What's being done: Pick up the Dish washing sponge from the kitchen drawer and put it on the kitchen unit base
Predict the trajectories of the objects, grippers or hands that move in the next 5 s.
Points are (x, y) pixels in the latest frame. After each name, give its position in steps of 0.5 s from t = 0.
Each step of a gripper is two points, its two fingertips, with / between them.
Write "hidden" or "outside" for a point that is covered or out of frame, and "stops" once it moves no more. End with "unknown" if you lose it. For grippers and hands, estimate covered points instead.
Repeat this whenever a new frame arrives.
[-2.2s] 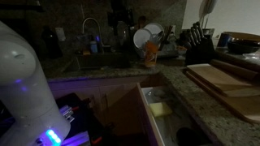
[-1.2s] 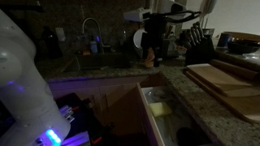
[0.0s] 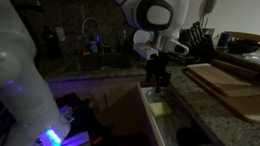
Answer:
yellow sponge: (160, 109) (160, 109) (160, 109) (160, 109) (160, 109) (161, 109) (162, 109) (163, 110) (165, 111) stops
gripper: (158, 92)/(148, 82) (171, 112)/(161, 99) (172, 118)/(162, 105) (164, 123)/(152, 113) (171, 114)/(159, 105) (170, 113)/(160, 103) (171, 117)/(162, 107) (170, 116)/(164, 108) (170, 112)/(168, 110) (171, 111)/(170, 111) (172, 115)/(167, 109)

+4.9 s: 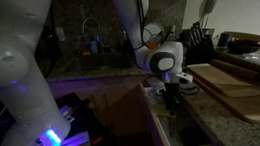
gripper: (172, 114)/(168, 109) (171, 112)/(165, 102) (169, 109)/(166, 99) (167, 113)/(167, 102) (166, 115)/(167, 104) (165, 118)/(166, 108) (166, 117)/(168, 107) (166, 117)/(168, 107) (169, 115)/(169, 110) (169, 113)/(169, 112) (169, 108)/(169, 108)

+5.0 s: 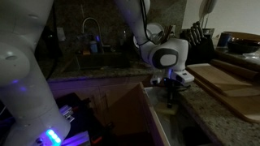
yellow sponge: (167, 108) (162, 105) (162, 105) (162, 105) (162, 105) (162, 105) (162, 105) (163, 104) (164, 102) (166, 96) (170, 83)
gripper: (169, 108)/(169, 108) (172, 84)/(172, 84) (172, 84)/(171, 81) (166, 99)/(164, 92) (168, 102)/(164, 92) (167, 106)/(164, 96) (167, 111)/(164, 101) (168, 111)/(164, 101) (168, 110)/(165, 102) (168, 107)/(167, 104) (166, 97)/(166, 96)

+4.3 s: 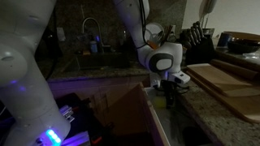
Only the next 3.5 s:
yellow sponge: (164, 102) (168, 89) (172, 76) (177, 63) (188, 64) (198, 65) (198, 77) (198, 86)
gripper: (168, 108)/(167, 104) (168, 104)/(167, 102) (165, 89)/(164, 88) (183, 64)/(182, 63) (195, 53)/(194, 52) (203, 68)/(202, 66) (206, 73)/(204, 68) (212, 81)/(208, 69)

